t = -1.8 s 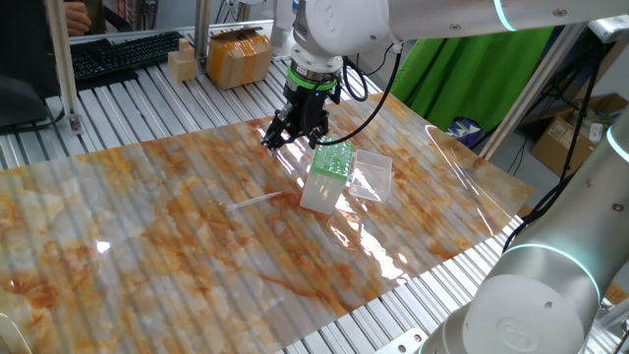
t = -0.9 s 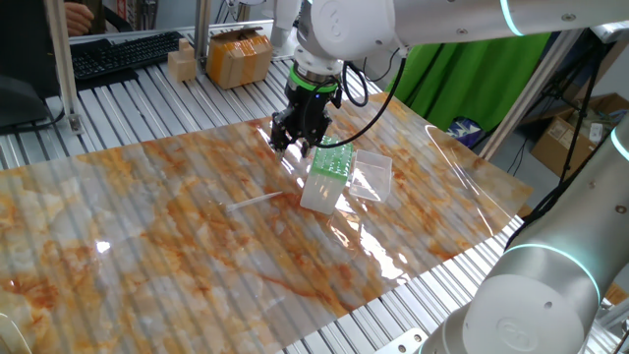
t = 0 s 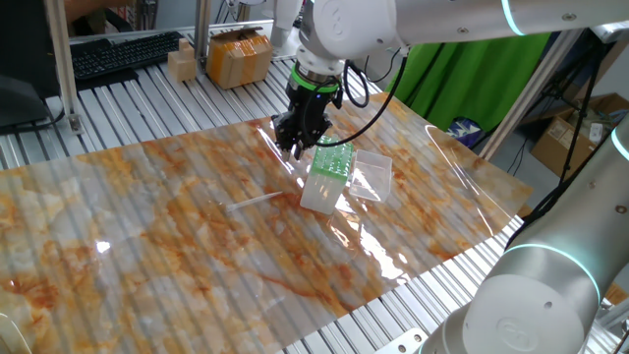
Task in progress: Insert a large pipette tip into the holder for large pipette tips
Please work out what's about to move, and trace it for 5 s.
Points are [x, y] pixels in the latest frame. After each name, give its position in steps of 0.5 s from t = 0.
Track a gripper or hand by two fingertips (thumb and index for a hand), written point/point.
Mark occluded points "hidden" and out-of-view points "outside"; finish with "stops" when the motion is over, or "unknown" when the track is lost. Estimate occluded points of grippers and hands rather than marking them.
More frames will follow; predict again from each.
human hand: outside outside outside outside outside outside outside [83, 28]/[84, 36] [92, 23]/[96, 32] [100, 26]/[102, 36] [99, 30]/[98, 40]
gripper: [286, 158]/[294, 157] [286, 158]/[294, 157] [287, 158]/[291, 158] [288, 158]/[288, 158] [283, 160]/[283, 160] [271, 165]/[271, 165] [261, 163]/[261, 163] [255, 165]/[255, 165] [247, 171]/[247, 171] [244, 179]/[244, 179] [242, 187]/[242, 187]

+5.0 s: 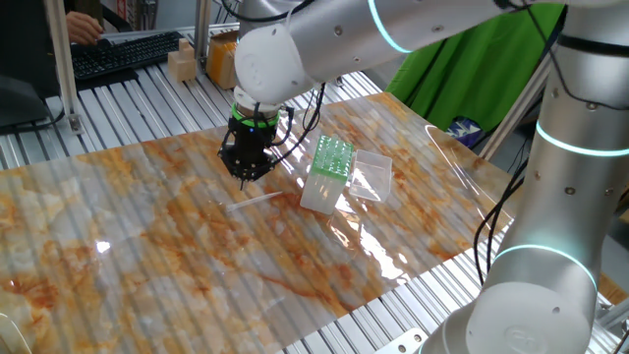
gripper: [242, 188]/[242, 188] [240, 189]/[240, 189] [239, 188]/[239, 188] [240, 188]/[240, 188] [240, 188]/[240, 188] [239, 188]/[239, 188] [240, 188]/[240, 188] [237, 189]/[237, 189] [232, 188]/[238, 191] stops

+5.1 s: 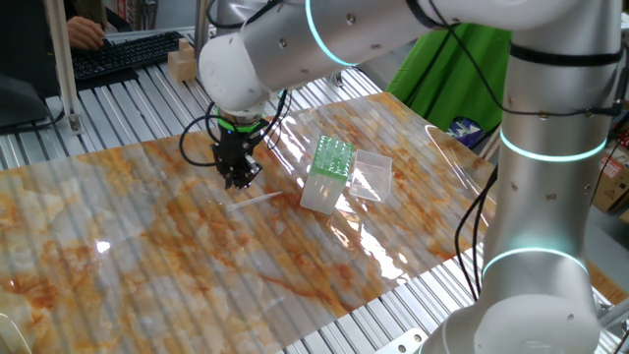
gripper: [230, 188]/[236, 192] [224, 188]/[235, 197] [224, 190]/[235, 199] [225, 190]/[235, 200] [226, 192]/[236, 202] [229, 197]/[239, 207] [231, 201]/[241, 212] stops

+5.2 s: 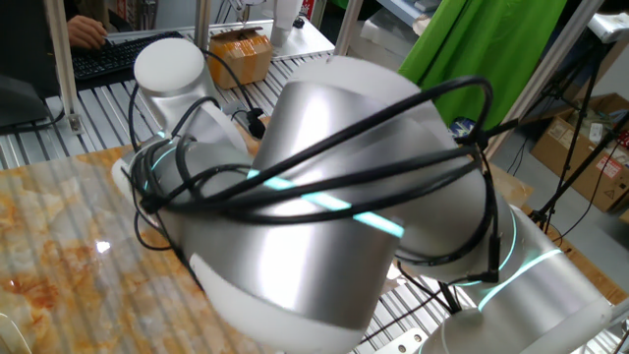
gripper: [229, 202]/[238, 214] [229, 202]/[239, 213] [229, 202]/[239, 213] [229, 202]/[239, 213] [233, 206]/[236, 209] [232, 206]/[235, 209] [234, 202]/[237, 205] [237, 198]/[240, 201] [237, 193]/[241, 196] [239, 186]/[243, 187] [242, 178]/[247, 180]

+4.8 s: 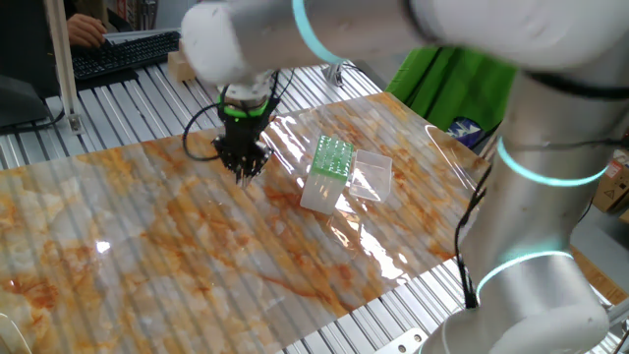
large translucent pipette tip: [252, 173] [251, 168] [250, 163] [250, 158] [254, 154] [259, 149] [264, 143] [268, 137] [270, 132] [272, 127] [273, 127]
gripper: [241, 181]/[245, 182] [242, 176]/[247, 177] [244, 173]/[249, 174] [247, 171]/[252, 172] [249, 167]/[254, 168] [256, 162]/[261, 163] [259, 156]/[264, 157] [263, 152]/[268, 153] [266, 145]/[271, 145] stops

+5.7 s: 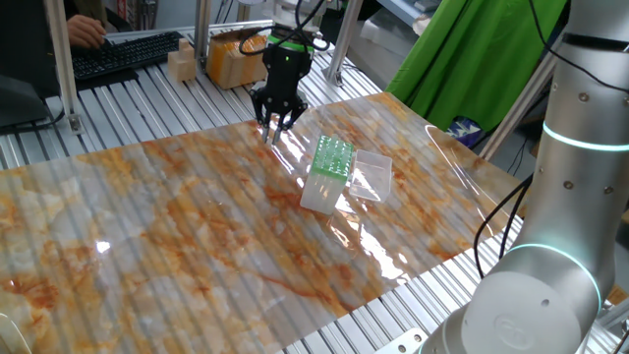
large translucent pipette tip: [274, 128] [274, 128] [273, 128] [273, 128] [273, 128] [278, 125] [286, 119] [293, 114] [300, 108] [308, 99] [313, 94]
gripper: [267, 142]/[272, 144] [266, 140]/[270, 141] [266, 142]/[271, 143] [266, 142]/[271, 143] [266, 142]/[271, 143] [269, 137]/[274, 138] [278, 133]/[283, 135] [287, 129]/[291, 130] [296, 123]/[301, 124] [302, 119]/[307, 120] [309, 109]/[314, 111]

